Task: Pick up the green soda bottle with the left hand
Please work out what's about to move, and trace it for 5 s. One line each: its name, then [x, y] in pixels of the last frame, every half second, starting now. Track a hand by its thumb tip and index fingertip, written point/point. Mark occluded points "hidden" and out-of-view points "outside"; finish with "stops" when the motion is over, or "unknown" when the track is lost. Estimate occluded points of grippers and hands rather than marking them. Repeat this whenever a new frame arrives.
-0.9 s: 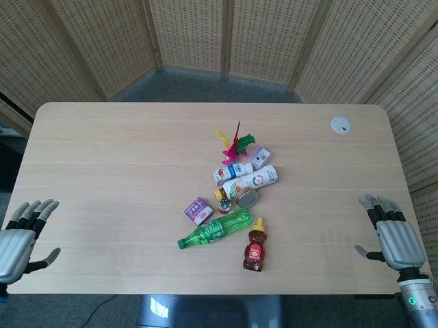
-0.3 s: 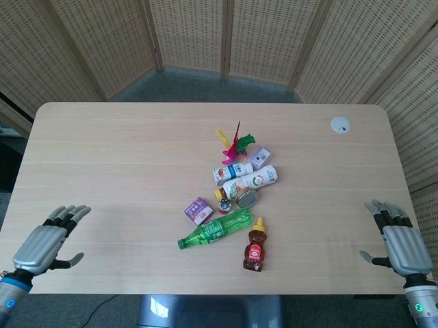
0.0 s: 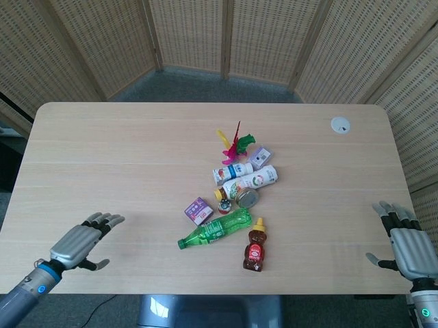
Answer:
green soda bottle: [218, 228] [218, 228] [219, 228] [224, 221] [224, 221] [224, 221] [224, 221] [224, 221] [224, 221] [226, 223] [228, 226]
purple carton: [198, 211] [198, 211] [203, 208] [204, 204] [205, 204] [204, 198] [201, 192] [197, 189] stops
left robot hand: [108, 261]/[124, 218] [150, 262]/[168, 225] [179, 245]/[192, 213] [182, 213]/[189, 176] [185, 244]/[198, 204] [192, 244]/[205, 206] [195, 239]/[205, 200] [195, 241]/[206, 201] [207, 253]/[219, 214] [219, 252]/[230, 213] [220, 245]/[231, 213]
right robot hand: [367, 254]/[373, 204] [375, 254]/[383, 204] [380, 256]/[390, 206] [381, 256]/[391, 205] [379, 256]/[390, 206] [386, 259]/[399, 209] [389, 260]/[403, 211] [390, 261]/[404, 212] [393, 262]/[409, 213] [396, 264]/[413, 214] [397, 265]/[415, 216]

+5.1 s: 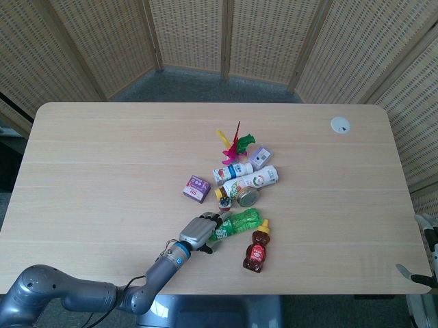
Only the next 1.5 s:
green soda bottle: [228, 227] [226, 226] [219, 203] [179, 172]
left robot hand: [220, 243]/[231, 213] [218, 238]/[229, 213] [205, 219]/[216, 189] [164, 195]/[171, 157]
right robot hand: [397, 265]/[415, 216] [396, 264]/[415, 216] [389, 262]/[406, 213] [378, 261]/[393, 213]

